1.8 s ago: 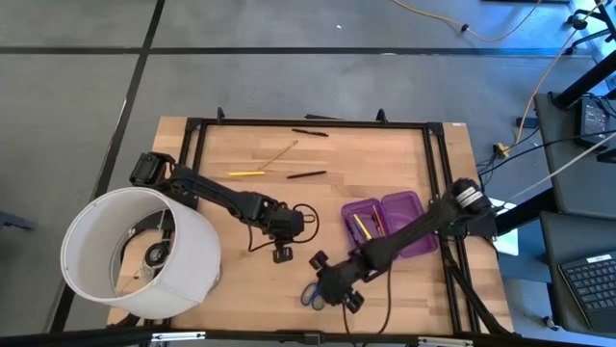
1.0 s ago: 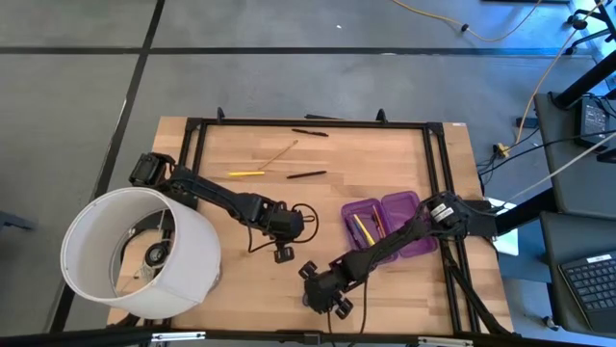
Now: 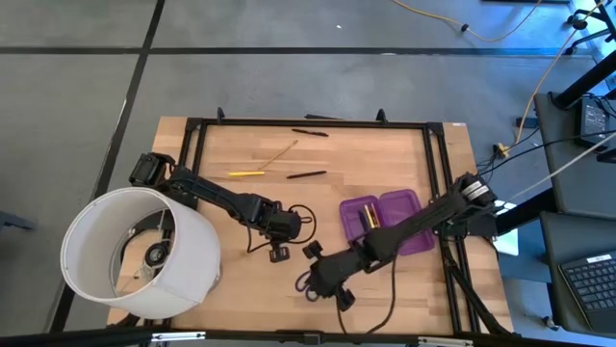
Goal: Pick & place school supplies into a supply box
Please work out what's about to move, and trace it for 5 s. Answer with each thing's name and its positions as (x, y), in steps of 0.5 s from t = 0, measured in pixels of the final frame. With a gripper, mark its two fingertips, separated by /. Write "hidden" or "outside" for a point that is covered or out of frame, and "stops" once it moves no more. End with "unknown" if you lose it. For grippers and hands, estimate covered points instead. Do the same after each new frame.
blue-handled scissors: (318, 282) (333, 242) (351, 225) (361, 225) stops
black pen: (306, 174) (306, 174) (306, 174) (306, 174) (306, 174) (306, 174) (306, 174) (306, 175) (307, 178) (309, 183) (315, 192)
robot's left gripper: (286, 237)/(286, 238) (285, 236)/(285, 236) (285, 236)/(285, 236) (285, 236)/(285, 236) (289, 237)/(289, 237) (297, 215)/(298, 220) (303, 173)/(305, 181) (299, 174)/(300, 183) (298, 179)/(298, 184) (300, 183)/(300, 184) (313, 197)/(312, 198)
robot's right gripper: (310, 289)/(306, 284) (311, 236)/(313, 230) (347, 206)/(351, 203) (355, 210)/(360, 208) (355, 214)/(363, 211) (355, 217)/(362, 209) (366, 216)/(372, 208) (366, 220)/(371, 213) (367, 221)/(371, 212) (366, 221)/(370, 213) (360, 218)/(366, 211)

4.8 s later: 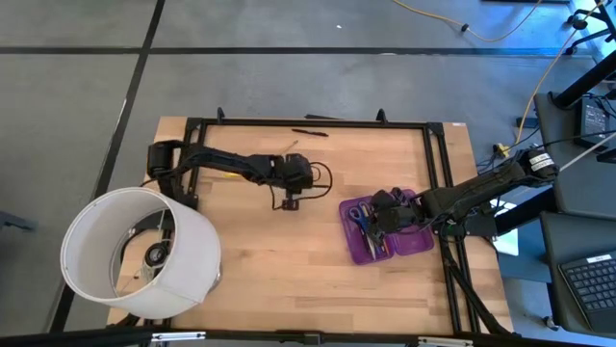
black pen: (310, 187) (322, 200) (335, 214) (342, 218) (344, 219) (349, 221) (357, 222) hidden hidden (358, 233) (359, 234)
robot's left gripper: (304, 186)/(304, 187) (322, 212)/(321, 213) (334, 214)/(333, 215) (337, 208)/(337, 209) (337, 210)/(336, 211) (335, 205)/(333, 208) (318, 187)/(316, 192) (293, 170)/(293, 176) (289, 170)/(290, 175) (279, 169)/(280, 174) (268, 164)/(269, 168)
robot's right gripper: (364, 218)/(370, 210) (347, 226)/(350, 218) (343, 231)/(345, 224) (343, 231)/(345, 225) (346, 229)/(346, 227) (348, 231)/(348, 229) (365, 231)/(367, 229) (367, 233)/(369, 232) (362, 240)/(364, 239) (362, 242)/(364, 240) (361, 245)/(364, 243)

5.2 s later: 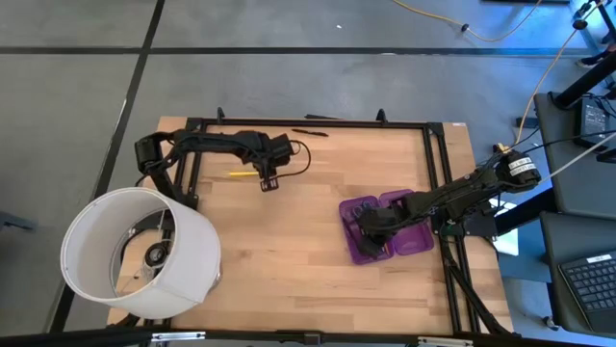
yellow pen: (246, 173) (246, 173) (246, 173) (246, 173) (246, 173) (246, 173) (246, 173) (247, 173) (250, 177) (279, 191) (302, 204)
robot's left gripper: (269, 167)/(270, 171) (267, 168)/(269, 176) (260, 171)/(262, 180) (251, 175)/(254, 184) (236, 154)/(240, 164) (238, 167)/(239, 176) (236, 170)/(237, 178) (233, 177)/(233, 183) (237, 180)/(238, 182) (271, 195)/(271, 197) (299, 206)/(298, 209)
robot's right gripper: (366, 249)/(368, 245) (368, 243)/(370, 239) (369, 243)/(370, 239) (369, 243)/(371, 239) (369, 243)/(370, 238) (369, 243)/(370, 239) (368, 243)/(370, 239) (368, 243)/(370, 239) (360, 244)/(361, 240) (348, 240)/(348, 234) (339, 233)/(338, 227)

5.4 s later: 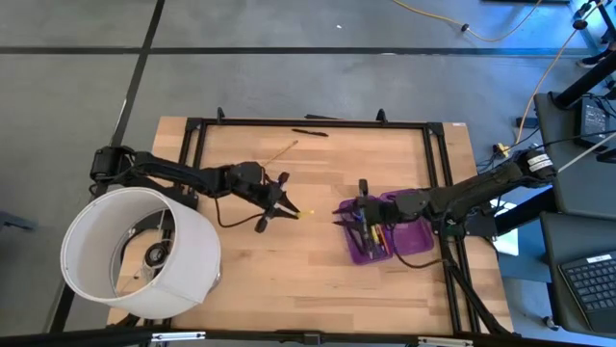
yellow pen: (303, 214) (304, 212) (305, 211) (305, 211) (306, 210) hidden hidden hidden (354, 231) stops
robot's left gripper: (300, 214)/(298, 217) (303, 211)/(301, 214) (304, 211)/(302, 214) (304, 211)/(302, 214) (304, 208)/(302, 215) (292, 175)/(293, 183) (287, 165)/(290, 172) (282, 164)/(285, 169) (280, 161)/(283, 166) (283, 157)/(286, 163) (284, 153)/(291, 162)
robot's right gripper: (333, 222)/(333, 213) (319, 217)/(320, 201) (307, 216)/(307, 200) (300, 218)/(300, 208) (300, 213)/(300, 209) (338, 217)/(339, 215) (355, 231)/(358, 230) (355, 233)/(358, 231) (354, 236)/(359, 232) stops

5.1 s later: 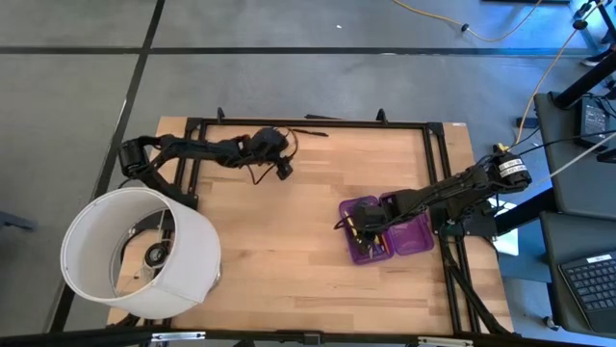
robot's left gripper: (286, 148)/(293, 157) (292, 134)/(299, 141) (292, 134)/(298, 141) (291, 140)/(296, 147) (289, 157)/(290, 157) (296, 196)/(296, 196) (309, 239)/(309, 239) (318, 247)/(318, 248) (317, 247)/(317, 249) (320, 246)/(319, 252) (329, 242)/(328, 249)
robot's right gripper: (358, 238)/(361, 233) (358, 240)/(362, 235) (358, 240)/(361, 234) (359, 240)/(362, 234) (359, 240)/(362, 234) (358, 240)/(361, 234) (355, 245)/(358, 239) (350, 247)/(351, 240) (349, 253)/(349, 246) (349, 254)/(349, 247) (353, 259)/(353, 252)

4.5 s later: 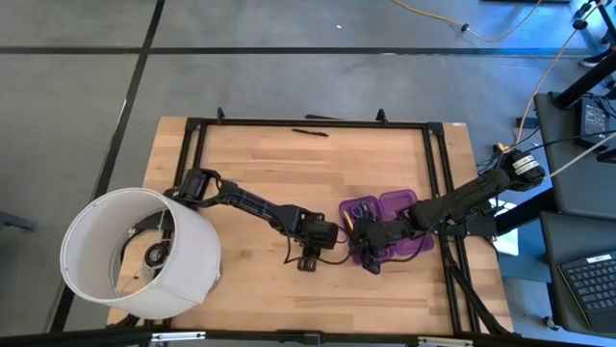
robot's left gripper: (320, 246)/(319, 252) (329, 242)/(328, 249) (325, 244)/(324, 249) (325, 246)/(325, 247) (330, 248)/(330, 248) (343, 239)/(343, 239) (353, 249)/(353, 250) (359, 250)/(359, 250) (362, 249)/(361, 250) (362, 248)/(361, 249) (346, 227)/(344, 234)
robot's right gripper: (349, 254)/(349, 247) (353, 259)/(353, 252) (355, 259)/(356, 251) (356, 258)/(356, 251) (359, 248)/(360, 241) (350, 231)/(352, 223) (339, 239)/(340, 231) (337, 244)/(336, 235) (337, 246)/(336, 236) (337, 243)/(337, 240) (336, 238)/(336, 237)

